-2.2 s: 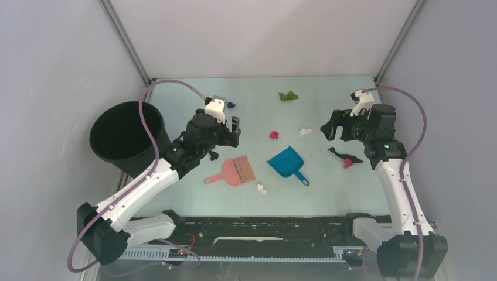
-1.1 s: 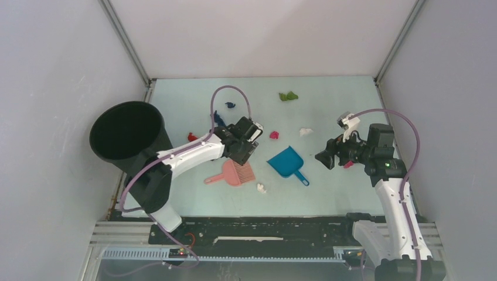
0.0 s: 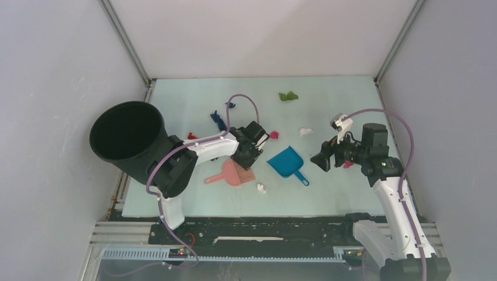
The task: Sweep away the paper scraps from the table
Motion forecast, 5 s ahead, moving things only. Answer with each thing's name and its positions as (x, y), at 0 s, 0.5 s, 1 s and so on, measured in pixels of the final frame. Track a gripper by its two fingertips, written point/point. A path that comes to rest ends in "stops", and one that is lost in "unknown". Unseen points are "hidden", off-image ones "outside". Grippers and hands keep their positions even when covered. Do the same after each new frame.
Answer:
pink hand brush: (235, 172) (236, 169) (241, 121) (256, 113) (276, 113) (278, 121) (280, 134) (281, 161) (272, 168) (274, 159) (279, 148)
robot's left gripper: (240, 163)/(246, 168) (243, 161)/(243, 161) (236, 110)/(236, 110) (244, 104)/(244, 104) (264, 105)/(264, 105) (267, 103)/(267, 103) (254, 110)/(268, 108) (261, 146)/(271, 163) (276, 164)/(278, 171) (278, 155)/(278, 155) (280, 139)/(280, 139)
robot's right gripper: (311, 159)/(324, 148) (311, 159)/(324, 148) (307, 157)/(320, 142) (294, 152)/(298, 135) (287, 151)/(291, 136) (287, 147)/(288, 144) (297, 158)/(297, 158) (308, 181)/(308, 181) (301, 182)/(301, 182) (304, 164)/(305, 156) (309, 145)/(306, 139)

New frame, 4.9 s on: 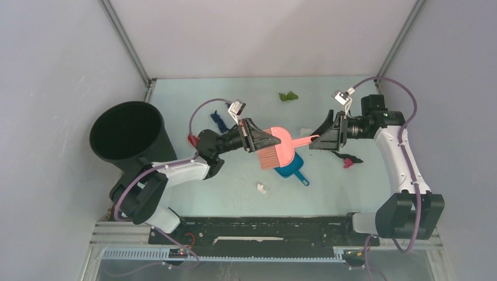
pink hand brush: (279, 147) (279, 149) (279, 148) (279, 146) (280, 145) (310, 137) (335, 131) stops
robot's left gripper: (280, 140)/(280, 140) (280, 141)/(280, 141) (281, 141)/(281, 141) (279, 138)/(280, 138) (280, 139)/(280, 139) (264, 128)/(277, 130) (267, 169)/(280, 165) (277, 175)/(282, 172) (277, 167)/(279, 167) (278, 168)/(283, 165) (283, 168)/(283, 168)
robot's right gripper: (309, 145)/(306, 139) (307, 136)/(307, 134) (300, 141)/(302, 139) (300, 141)/(301, 140) (302, 139)/(302, 139) (333, 129)/(333, 129) (352, 134)/(352, 134) stops

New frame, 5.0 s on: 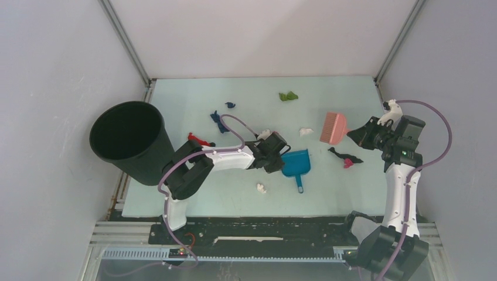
pink hand brush: (336, 129) (336, 129) (336, 130) (336, 131) (336, 132) (335, 133) (335, 133) (335, 134) (301, 135) (246, 146) (209, 136)
blue dustpan: (296, 165) (298, 158) (287, 169) (289, 170) (289, 170) (289, 170) (289, 170) (290, 164) (237, 119) (203, 102) (185, 95)
robot's left gripper: (282, 168)/(282, 168) (283, 155)/(283, 155) (276, 159)/(276, 159) (270, 156)/(279, 163) (264, 171)/(274, 180) (273, 175)/(282, 184) (269, 181)/(277, 189) (271, 179)/(273, 181) (229, 136)/(233, 136) (197, 126)/(201, 126) (189, 124)/(192, 123)
robot's right gripper: (350, 133)/(350, 133) (351, 133)/(351, 133) (351, 134)/(351, 134) (351, 134)/(351, 134) (350, 135)/(350, 135) (350, 136)/(350, 136) (350, 136)/(350, 136) (350, 136)/(350, 136) (317, 135)/(318, 135) (256, 140)/(257, 140) (221, 127)/(221, 127)

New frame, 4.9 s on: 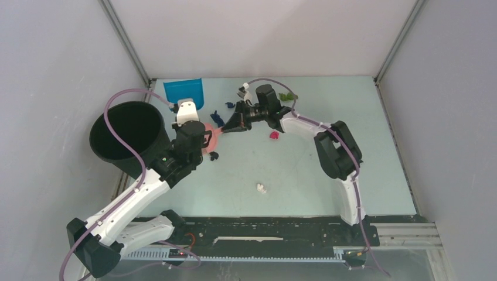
pink hand brush: (210, 138) (208, 129) (222, 142) (265, 141) (271, 147) (265, 189) (267, 155) (243, 104) (232, 77) (234, 96) (247, 122)
blue dustpan: (185, 95) (184, 94) (183, 94) (184, 94) (184, 94) (183, 94) (183, 94) (175, 90) (171, 92) (155, 92) (152, 93)
red paper scrap: hidden (199, 144) (205, 148) (246, 145) hidden (270, 144) (270, 144) (270, 144) (270, 144) (270, 144) (274, 147)
black paper scrap: (212, 151) (213, 153) (221, 159) (241, 165) stops
small white paper scrap: (262, 188) (262, 188) (262, 188) (262, 188) (262, 188) hidden (282, 163) stops
robot's left gripper: (189, 125)/(192, 124) (188, 123)/(192, 123) (188, 123)/(191, 122) (189, 123)/(192, 122) (189, 123)/(192, 122) (188, 123)/(192, 122) (188, 123)/(191, 122) (182, 121)/(186, 120) (180, 122)/(183, 121) (167, 122)/(170, 121) (166, 123)/(169, 121)
robot's right gripper: (224, 130)/(224, 130) (219, 122)/(219, 123) (234, 135)/(235, 135) (284, 134)/(285, 134) (286, 139)/(286, 139) (277, 176)/(277, 176) (284, 142)/(284, 142) (260, 101)/(260, 101) (242, 79)/(242, 79) (237, 97)/(237, 96) (249, 122)/(249, 122)

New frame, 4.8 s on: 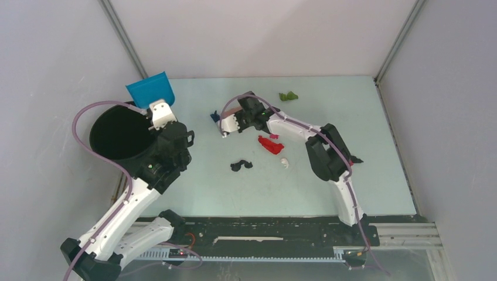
pink hand brush: (237, 113) (270, 141) (243, 118) (228, 113) (244, 140) (275, 147) (300, 128) (294, 112) (287, 122) (274, 139) (262, 155)
blue dustpan: (151, 93) (153, 93) (153, 93) (154, 93) (159, 94) (180, 96) (226, 130) (240, 174) (236, 195) (241, 193) (256, 180)
red paper scrap: (270, 144) (283, 154) (283, 154) (283, 154) (283, 154) (299, 151) stops
black paper scrap: (241, 165) (241, 165) (241, 165) (241, 165) (242, 169) (244, 176) (244, 176) (244, 176) (244, 176) (247, 175) (255, 176)
long dark blue scrap: (220, 122) (220, 122) (220, 122) (222, 125) (225, 130) (267, 157) (272, 153) (273, 151) (273, 151) (267, 156) (265, 172)
small dark blue scrap: hidden (262, 153) (262, 153) (262, 153) (262, 153) (276, 161) stops
magenta paper scrap: (274, 135) hidden hidden hidden hidden hidden (274, 135) (274, 135) (274, 135) (266, 142) hidden
robot's left gripper: (166, 123)/(169, 121) (167, 123)/(170, 121) (167, 123)/(170, 121) (167, 123)/(170, 121) (170, 123)/(173, 121) (182, 123)/(185, 123) (223, 142)/(226, 143) (224, 188)/(226, 189) (218, 206)/(221, 207) (223, 207)/(225, 208) (239, 193)/(242, 194)
robot's right gripper: (241, 115)/(241, 115) (267, 142)/(266, 141) (242, 113)/(242, 112) (228, 114)/(228, 114) (245, 143)/(245, 142) (277, 152)/(277, 151) (316, 128)/(316, 128) (301, 111)/(301, 111) (289, 119)/(289, 119) (274, 136)/(274, 136) (260, 150)/(260, 150)

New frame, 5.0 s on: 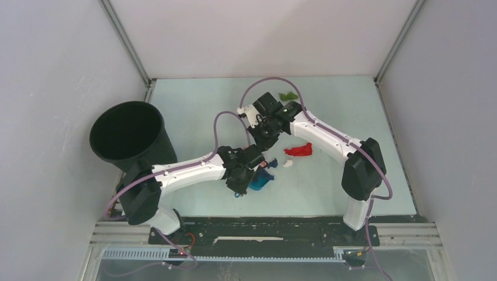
pink hand brush: (261, 156) (262, 158) (273, 140) (292, 138) (306, 139) (294, 149) (284, 160) (283, 170) (295, 154) (305, 145) (304, 153)
blue dustpan: (257, 179) (251, 177) (257, 176) (255, 185) (257, 193) (264, 192) (270, 189) (267, 186) (269, 182) (265, 167) (256, 152)
red paper scrap: (299, 151) (299, 151) (299, 151) (299, 151) (296, 152) (285, 156) (277, 159) (276, 175) (277, 167) (284, 169) (286, 170)
black paper scrap: (256, 176) (255, 179) (259, 177) (257, 186) (260, 193) (267, 192) (273, 189) hidden (269, 183) (265, 171) (259, 158)
long dark blue scrap: (265, 173) (265, 182) (272, 172) (273, 174) (275, 178) (279, 179) (281, 180) (273, 186) (277, 178) (274, 159) (266, 146)
small white paper scrap: (288, 164) (288, 164) (288, 164) (288, 164) (287, 164) (285, 167) (283, 168) (266, 191) (267, 181) (262, 165) (254, 152)
white paper scrap: hidden (305, 132) (305, 132) hidden hidden hidden hidden hidden (290, 136) stops
robot's left gripper: (239, 193)/(242, 194) (235, 192)/(238, 193) (242, 192)/(245, 193) (232, 198)/(235, 200) (237, 205)/(239, 206) (240, 206)/(242, 208) (249, 199)/(251, 201) (246, 198)/(248, 200) (248, 196)/(250, 198) (245, 189)/(247, 191) (235, 166)/(238, 167)
robot's right gripper: (260, 151)/(260, 150) (270, 149)/(270, 149) (286, 128)/(287, 128) (295, 130)/(295, 130) (316, 130)/(317, 130) (301, 140)/(302, 140) (285, 156)/(285, 156) (288, 163)/(288, 163) (303, 145)/(303, 145) (316, 133)/(317, 133) (313, 149)/(314, 149)

